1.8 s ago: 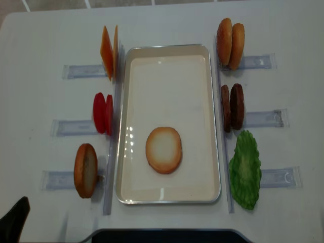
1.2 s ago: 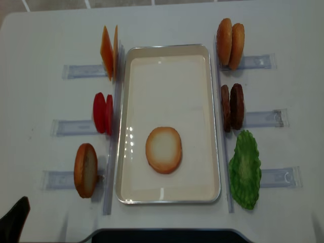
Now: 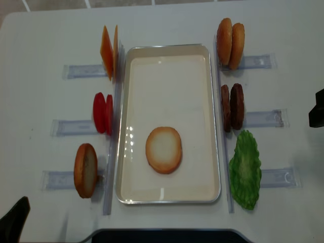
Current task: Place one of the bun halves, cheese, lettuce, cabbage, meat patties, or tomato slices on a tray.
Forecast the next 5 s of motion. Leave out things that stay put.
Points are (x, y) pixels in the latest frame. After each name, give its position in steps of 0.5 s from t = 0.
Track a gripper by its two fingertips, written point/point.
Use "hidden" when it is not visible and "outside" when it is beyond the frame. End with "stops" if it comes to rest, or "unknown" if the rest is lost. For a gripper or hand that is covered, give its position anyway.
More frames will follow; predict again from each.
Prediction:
green lettuce leaf: (248, 165) (248, 165) (248, 165) (248, 165) (248, 165) (248, 165) (249, 165) (250, 165) (251, 147) (242, 137) (203, 114)
right gripper: (312, 126)/(323, 130) (296, 125)/(323, 129) (265, 147)/(301, 151) (248, 149)/(282, 151) (243, 154)/(276, 155) (242, 161)/(275, 161) (249, 162)/(270, 162) (257, 162)/(263, 161) (256, 141)/(263, 140) (249, 130)/(256, 130) (210, 108)/(217, 108)

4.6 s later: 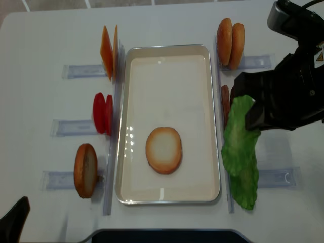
green lettuce leaf: (240, 136) (198, 111) (157, 133) (149, 138) (147, 140) (153, 144) (157, 148) (161, 149) (163, 149) (166, 149) (166, 149)
right gripper: (249, 129)/(256, 129) (205, 105)/(212, 105) (162, 125)/(169, 125) (153, 131)/(159, 131) (150, 134)/(157, 134) (157, 136)/(163, 137) (164, 140)/(170, 140) (171, 141)/(177, 140) (167, 139)/(187, 138) (170, 126)/(195, 125) (189, 100)/(218, 96)

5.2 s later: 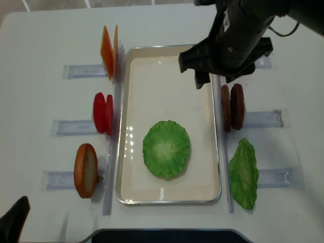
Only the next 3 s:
right gripper: (199, 88)/(228, 82) (253, 58)/(283, 57) (280, 84)/(299, 84) (308, 111)/(316, 112) (322, 125)/(323, 127) outside outside

